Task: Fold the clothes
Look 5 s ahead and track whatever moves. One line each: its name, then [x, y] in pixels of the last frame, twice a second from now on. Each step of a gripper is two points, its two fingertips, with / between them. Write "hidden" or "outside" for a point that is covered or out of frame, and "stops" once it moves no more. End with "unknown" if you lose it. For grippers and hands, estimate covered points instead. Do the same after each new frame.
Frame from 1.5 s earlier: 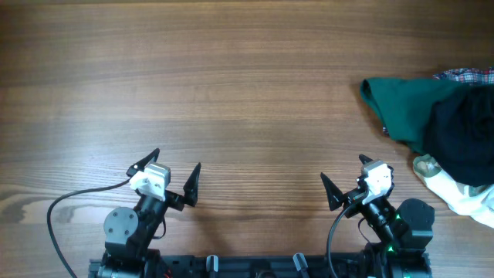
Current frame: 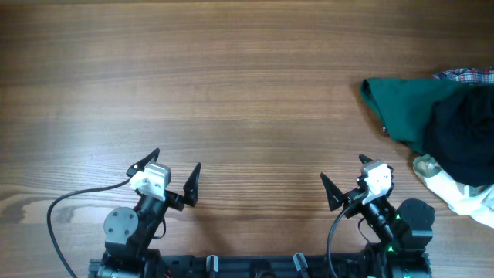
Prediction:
black polo shirt with white logo: [466, 134] [466, 134] [466, 134] [466, 134] [466, 134] [466, 134] [466, 134] [466, 134] [448, 127] [393, 105] [324, 101]
robot's left gripper: [159, 150]/[197, 163] [159, 150]/[197, 163] [159, 150]/[197, 163] [157, 148]/[196, 162] [171, 146]/[207, 165] [160, 121]/[196, 126] [169, 88]/[208, 88] [159, 108]/[199, 105] [157, 110]/[197, 106] [154, 102]/[196, 99] [143, 90]/[188, 87]
robot's right gripper: [324, 174]/[360, 156] [324, 174]/[360, 156] [324, 174]/[360, 156] [325, 171]/[362, 152] [325, 163]/[355, 146] [333, 108]/[359, 114] [361, 75]/[388, 90] [482, 98]/outside [492, 111]/[492, 112] outside outside

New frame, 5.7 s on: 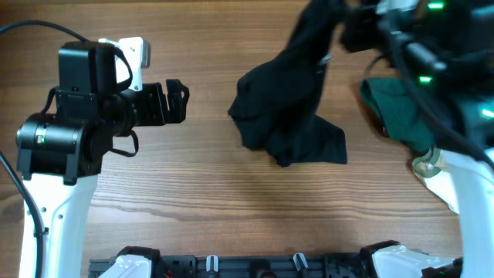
black polo shirt with white logo: [290, 106] [332, 86] [275, 107] [259, 114] [259, 114] [258, 114] [258, 114] [258, 114] [257, 115] stops
robot's left gripper: [140, 94]/[186, 93] [136, 94]/[182, 93] [135, 99]/[181, 97] [149, 94]/[191, 91] [151, 94]/[192, 90] [151, 95]/[192, 91] [151, 95]/[192, 91] [151, 95]/[192, 91] [151, 96]/[192, 92] [151, 90]/[192, 86] [164, 78]/[202, 73]
robot's right gripper: outside outside [210, 48]/[231, 39] [289, 72]/[323, 72] [308, 120]/[334, 125] [315, 129]/[326, 130] [324, 107]/[334, 108] [315, 128]/[327, 129] [319, 132]/[321, 132] [337, 102]/[338, 102] [341, 134]/[342, 134]

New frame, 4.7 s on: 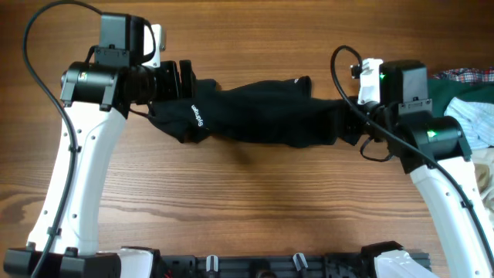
black polo shirt with white logo: [254, 114] [255, 120] [254, 123] [253, 122] [245, 115] [232, 111] [215, 122] [199, 133] [201, 136] [213, 137] [245, 140]
robot's left gripper: [152, 84]/[193, 80] [171, 78]/[206, 72] [184, 79]/[217, 75] [201, 87]/[206, 87] [183, 49]/[183, 49] [134, 49]/[134, 49] [69, 85]/[69, 85] [32, 89]/[32, 89] [52, 92]/[52, 92] [78, 47]/[78, 47] [101, 35]/[147, 31]
robot's right gripper: [340, 109]/[341, 109] [350, 161]/[351, 161] [342, 145]/[342, 145] [341, 143]/[341, 143] [340, 140]/[340, 140] [346, 120]/[346, 120] [407, 47]/[408, 47] [395, 69]/[396, 69] [406, 73]/[406, 73] [387, 80]/[388, 80] [333, 58]/[364, 57]

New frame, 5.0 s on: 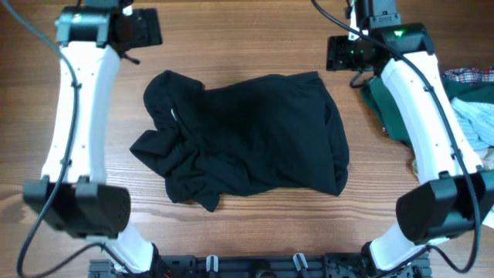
robot's left gripper: [101, 35]/[147, 31] [134, 76]/[137, 76] [169, 90]/[170, 90] [169, 99]/[171, 99] [169, 99]/[171, 99] [159, 98]/[181, 93] [159, 98]/[181, 93] [159, 101]/[182, 95] stops
robot's right gripper: [333, 58]/[364, 57] [336, 91]/[339, 91] [304, 77]/[309, 77] [309, 78]/[323, 79] [308, 88]/[320, 89] [299, 86]/[309, 85] [302, 81]/[316, 82] [300, 84]/[311, 84] [294, 81]/[312, 74] [295, 86]/[305, 79] [304, 81]/[305, 81]

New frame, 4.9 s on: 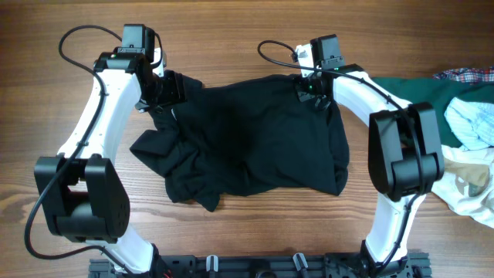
black polo shirt with white logo: [245, 140] [247, 134] [246, 134] [246, 135] [241, 128] [227, 106] [209, 120] [207, 132] [226, 118] [232, 118] [235, 120]
robot's left gripper: [158, 102]/[184, 96] [155, 92]/[188, 84] [147, 87]/[178, 77] [157, 87]/[173, 82] [156, 69]/[156, 69] [116, 47]/[117, 47] [44, 102]/[44, 102] [58, 101]/[58, 101] [136, 28]/[141, 28] [106, 63]/[148, 61] [136, 105]/[162, 100]
robot's right gripper: [302, 85]/[303, 85] [310, 62]/[310, 62] [311, 73]/[311, 73] [312, 76]/[312, 76] [315, 75]/[315, 75] [346, 47]/[346, 46] [397, 58]/[397, 58] [370, 79]/[370, 79] [320, 44]/[322, 44] [318, 77]/[354, 71] [310, 145]/[330, 147]

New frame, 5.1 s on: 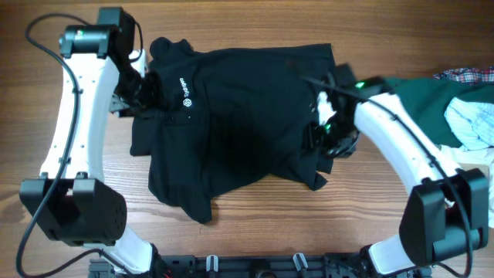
robot's left gripper: [142, 115]/[162, 111] [131, 148]/[165, 140] [154, 180]/[186, 170] [162, 188]/[193, 177] [174, 195]/[201, 184] [189, 194]/[189, 194] [188, 202]/[188, 202] [186, 205]/[195, 199] [183, 197]/[185, 195] [167, 186]/[167, 186] [149, 211]/[149, 211]
robot's right gripper: [304, 157]/[324, 158] [290, 167]/[315, 165] [293, 170]/[318, 172] [295, 178]/[320, 180] [298, 173]/[309, 174] [313, 177]/[314, 177] [355, 146]/[356, 146] [335, 154]/[351, 159] [328, 155]/[343, 158] [312, 156]/[328, 156] [313, 159]/[328, 160]

